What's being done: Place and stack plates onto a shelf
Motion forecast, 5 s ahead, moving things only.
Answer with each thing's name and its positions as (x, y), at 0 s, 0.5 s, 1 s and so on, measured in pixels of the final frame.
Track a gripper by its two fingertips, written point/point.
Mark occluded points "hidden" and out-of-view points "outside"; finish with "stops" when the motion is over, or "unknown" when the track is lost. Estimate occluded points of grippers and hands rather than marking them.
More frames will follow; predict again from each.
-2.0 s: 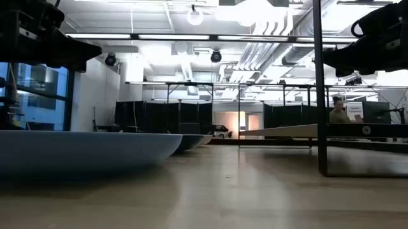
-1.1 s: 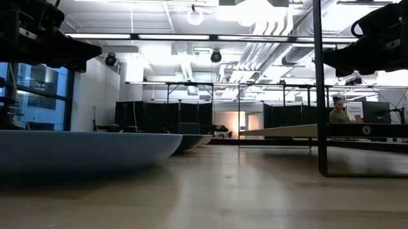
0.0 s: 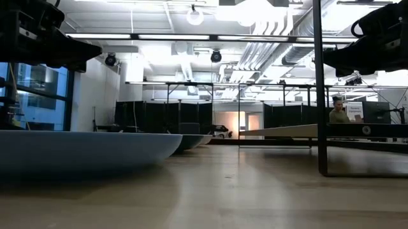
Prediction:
robot's left gripper: (101, 51)/(101, 51) (101, 51)/(101, 51) (101, 51)/(101, 51) (101, 51)/(101, 51) (101, 23)/(101, 23) outside outside (117, 89)/(127, 78) (85, 126)/(105, 117) (98, 143)/(118, 135) (108, 143)/(111, 141)
robot's right gripper: (318, 60)/(318, 60) (318, 60)/(318, 60) (324, 12)/(324, 12) outside outside outside outside outside (253, 2)/(253, 2) (253, 5)/(253, 5) (254, 5)/(254, 5)

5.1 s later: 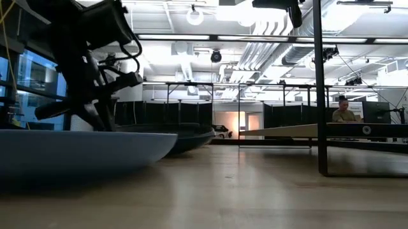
dark green plate: (163, 139) (173, 81) (241, 69) (279, 90) (283, 110) (291, 120) (294, 120) (294, 120) (294, 120) (293, 120) (290, 120)
robot's left gripper: (112, 138)/(113, 138) (137, 89)/(137, 89) (203, 85)/(203, 85) (237, 111)/(237, 111) (243, 123)/(243, 122) (243, 120)/(247, 116) (241, 109)/(248, 100) (192, 46)/(194, 35) (162, 16)/(162, 4) (162, 19)/(162, 6) (162, 20)/(162, 7)
robot's right gripper: (254, 5)/(254, 5) outside outside outside outside outside outside outside (319, 70)/(319, 70) (316, 117)/(316, 117) (316, 120)/(316, 120)

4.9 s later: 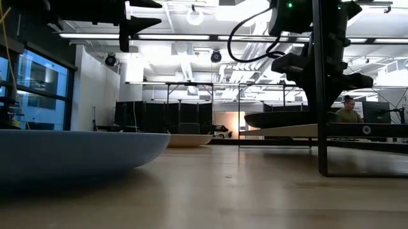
orange plate: hidden hidden hidden hidden hidden hidden hidden hidden (117, 111) (149, 69) (210, 43)
robot's left gripper: (162, 20)/(162, 7) (162, 22)/(162, 10) (149, 25)/(150, 13) (147, 24)/(147, 12) (147, 33)/(149, 23) (123, 105)/(129, 104) (127, 135)/(132, 135) (126, 144)/(127, 144) (133, 102)/(134, 102) (158, 49)/(158, 49) (203, 25)/(203, 25)
robot's right gripper: (316, 120)/(316, 120) (330, 120)/(330, 120) (342, 71)/(342, 71) (259, 13)/(259, 13) (248, 2)/(248, 2) (248, 4)/(248, 4) (248, 5)/(248, 5) (248, 6)/(248, 6) (248, 6)/(248, 6) (248, 8)/(248, 8) (254, 16)/(254, 17)

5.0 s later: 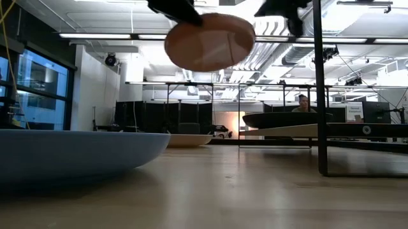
orange plate: (210, 43) (217, 54) (220, 59) (223, 65) (227, 62) (231, 61) (304, 53) (354, 80) (356, 92) (358, 103) (360, 114)
robot's left gripper: (203, 25)/(203, 25) (205, 41)/(205, 41) (203, 46)/(203, 46) (205, 53)/(205, 53) (207, 54)/(205, 53) (214, 11)/(209, 8) outside outside stops
robot's right gripper: (254, 16)/(254, 17) (280, 47)/(288, 60) (256, 64)/(267, 79) (256, 82)/(263, 90) (260, 87)/(260, 87) (263, 87)/(263, 88) (322, 79)/(322, 79) (360, 92)/(360, 92) (372, 104)/(372, 104) (365, 108)/(365, 108) (361, 104)/(367, 106)

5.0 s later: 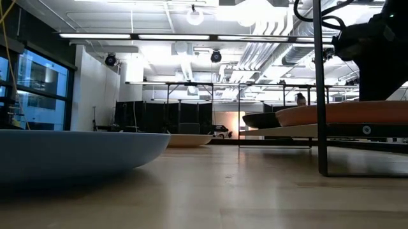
beige plate: (177, 141) (177, 141) (177, 141) (177, 141) (177, 141) (177, 141) (177, 122) (176, 91) (175, 60) (231, 65) (283, 74)
robot's left gripper: outside outside outside (161, 2)/outside (137, 86)/(144, 81) (141, 127)/(149, 124) (141, 142)/(149, 140) (149, 122)/(149, 122) (146, 78)/(146, 78) (209, 65)/(209, 65) (240, 89)/(240, 89)
robot's right gripper: (361, 104)/(367, 106) (336, 67)/(346, 78) (263, 19)/(269, 34) (251, 12)/(255, 27) (251, 13)/(255, 27) (251, 14)/(256, 29) (252, 16)/(256, 30) (252, 15)/(256, 29) outside/(254, 2) outside outside

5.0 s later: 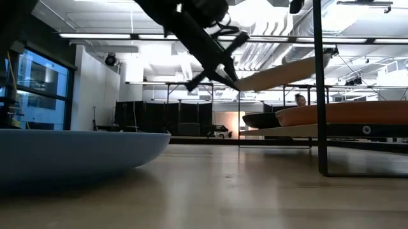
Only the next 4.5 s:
beige plate: (283, 74) (287, 92) (287, 92) (290, 108) (291, 114) stops
robot's left gripper: (240, 89)/(240, 89) (247, 101)/(247, 101) (246, 99)/(247, 99) (245, 109)/(248, 106) (247, 106)/(254, 99) (221, 36)/(225, 27) outside outside (95, 100)/(100, 96) (77, 142)/(82, 142)
robot's right gripper: outside outside outside outside outside outside outside outside outside outside/(258, 4)

